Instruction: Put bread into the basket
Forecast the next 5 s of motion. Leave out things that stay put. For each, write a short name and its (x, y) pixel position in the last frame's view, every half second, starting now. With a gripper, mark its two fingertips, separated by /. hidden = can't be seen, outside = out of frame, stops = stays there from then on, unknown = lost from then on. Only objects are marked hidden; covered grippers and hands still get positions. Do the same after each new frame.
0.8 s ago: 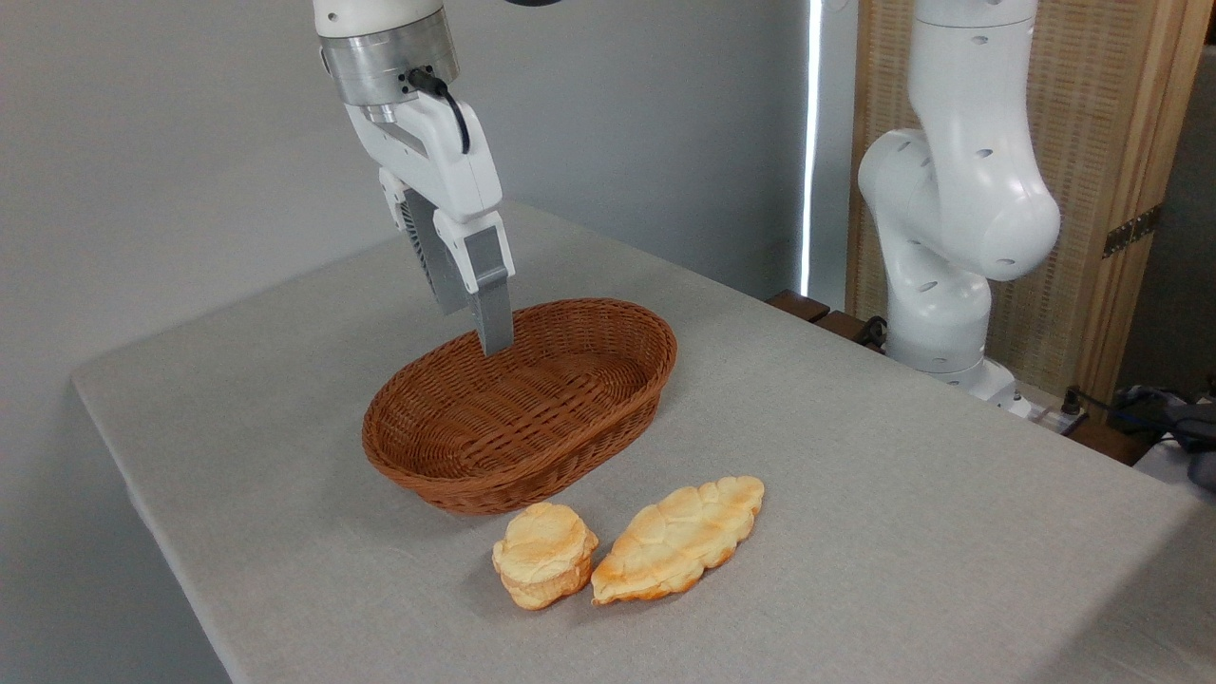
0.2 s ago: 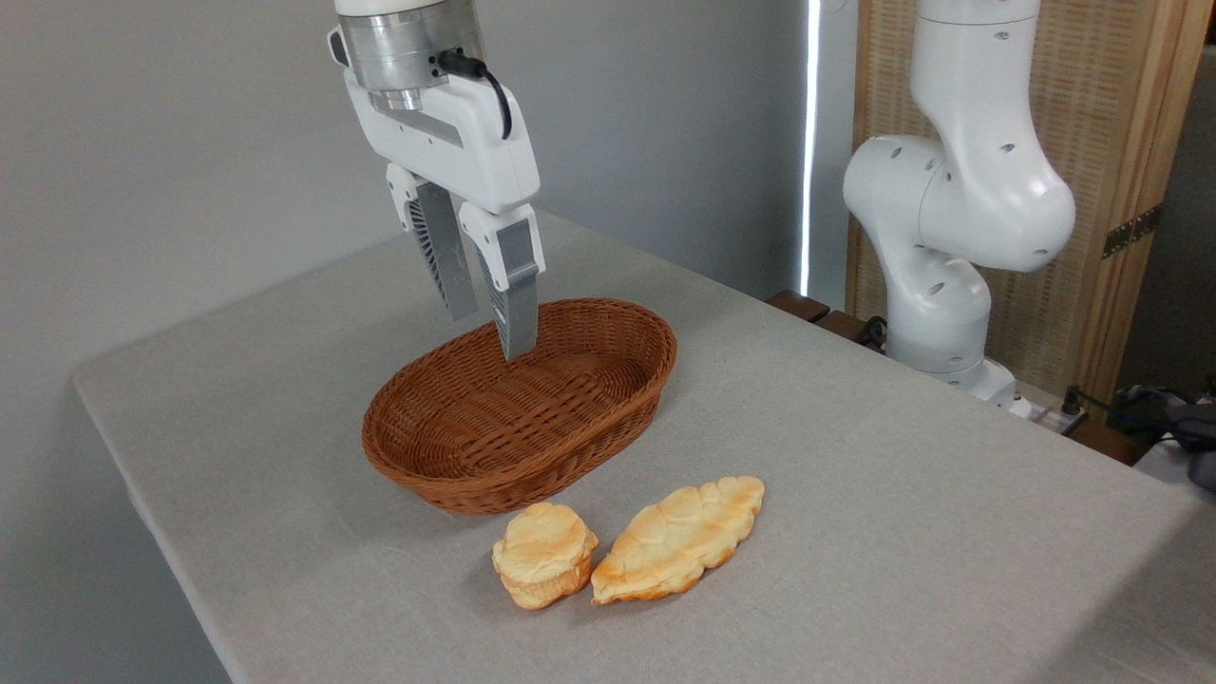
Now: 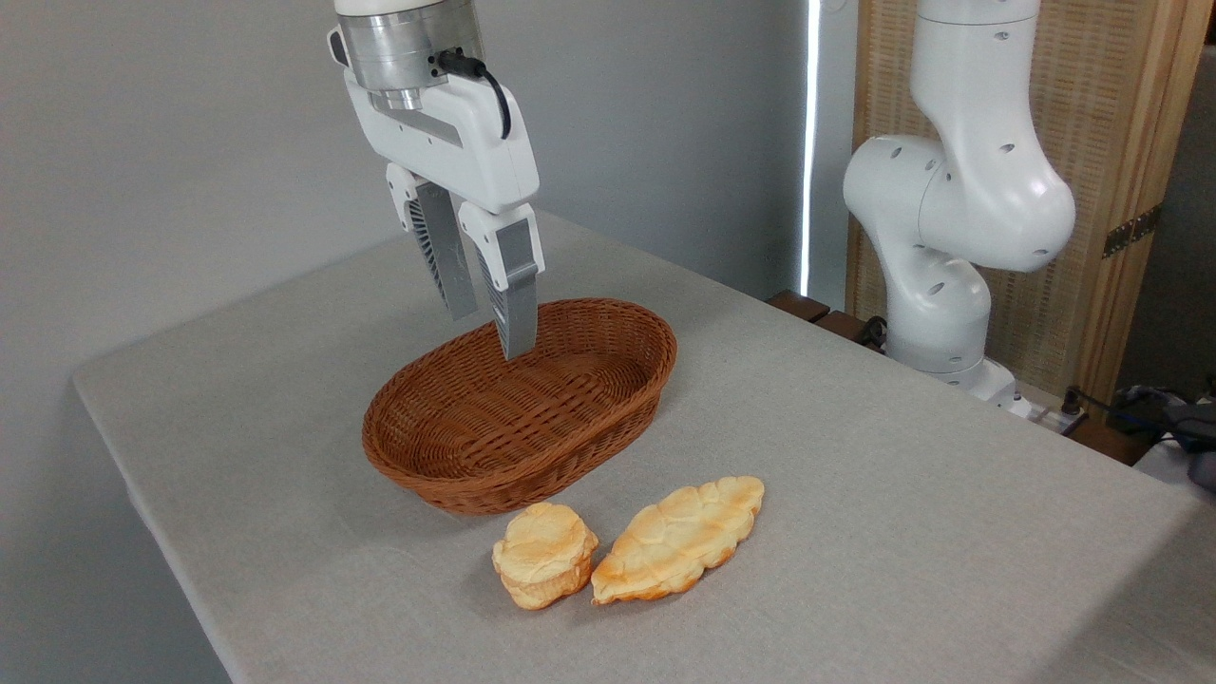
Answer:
round golden bread bun: (545, 555) (545, 555) (545, 555) (545, 555) (546, 555) (548, 553) (549, 558) (549, 564) (523, 548) (480, 522) (451, 426)
robot gripper: (519, 357)/(462, 317) (541, 378)/(486, 340) (578, 502)/(533, 445) (572, 575)/(544, 507) (555, 599)/(538, 527) (556, 610)/(539, 538) (556, 601)/(542, 551) (554, 587)/(545, 562) (533, 564)/(524, 548) (499, 533)/(490, 517) (471, 434)/(460, 420)

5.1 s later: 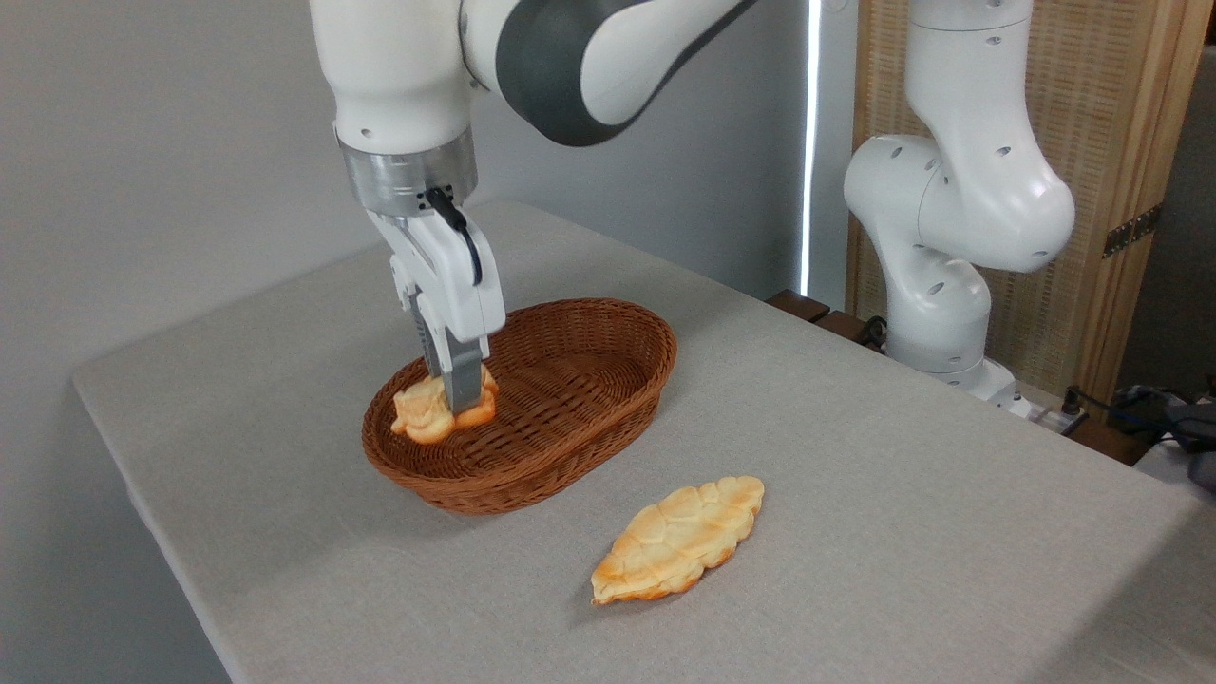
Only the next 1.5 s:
round golden bread bun: (447, 403) (450, 334) (486, 409) (494, 443)
robot gripper: (465, 410)/(454, 397) (469, 342)/(458, 331) (481, 360)/(450, 320) (499, 378)/(447, 329)

